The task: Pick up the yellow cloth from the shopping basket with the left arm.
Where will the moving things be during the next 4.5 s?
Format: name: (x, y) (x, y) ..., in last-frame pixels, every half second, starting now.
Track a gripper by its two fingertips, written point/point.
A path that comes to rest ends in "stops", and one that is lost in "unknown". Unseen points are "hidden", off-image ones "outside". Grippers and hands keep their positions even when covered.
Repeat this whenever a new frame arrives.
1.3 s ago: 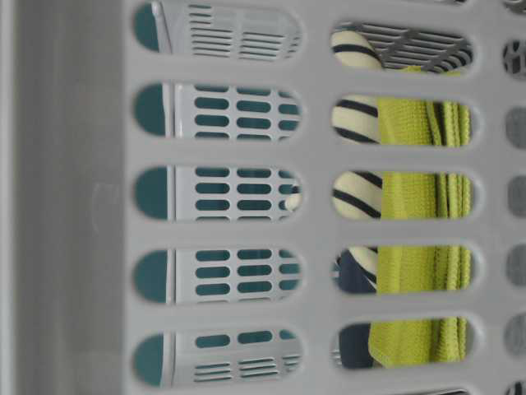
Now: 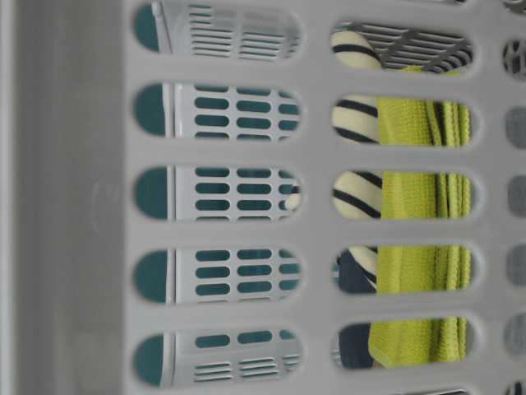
yellow cloth: (422, 219) (421, 220) (420, 221) (418, 221) (370, 222) (150, 230) hidden hidden hidden hidden
black robot gripper: outside outside outside (458, 229)/(433, 223) (407, 225)/(394, 222) (167, 221)/(156, 219) outside outside outside outside

